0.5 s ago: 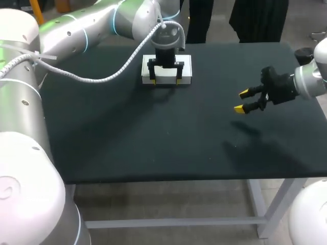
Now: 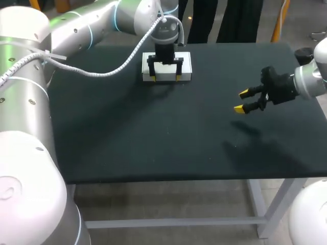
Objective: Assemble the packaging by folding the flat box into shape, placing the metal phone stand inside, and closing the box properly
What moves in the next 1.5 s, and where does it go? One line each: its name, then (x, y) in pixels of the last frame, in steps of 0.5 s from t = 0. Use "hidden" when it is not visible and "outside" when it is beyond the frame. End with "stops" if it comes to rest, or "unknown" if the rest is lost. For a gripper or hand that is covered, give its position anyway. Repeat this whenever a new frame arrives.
robot's left gripper: (165, 77) (154, 75) (132, 81) (112, 93)

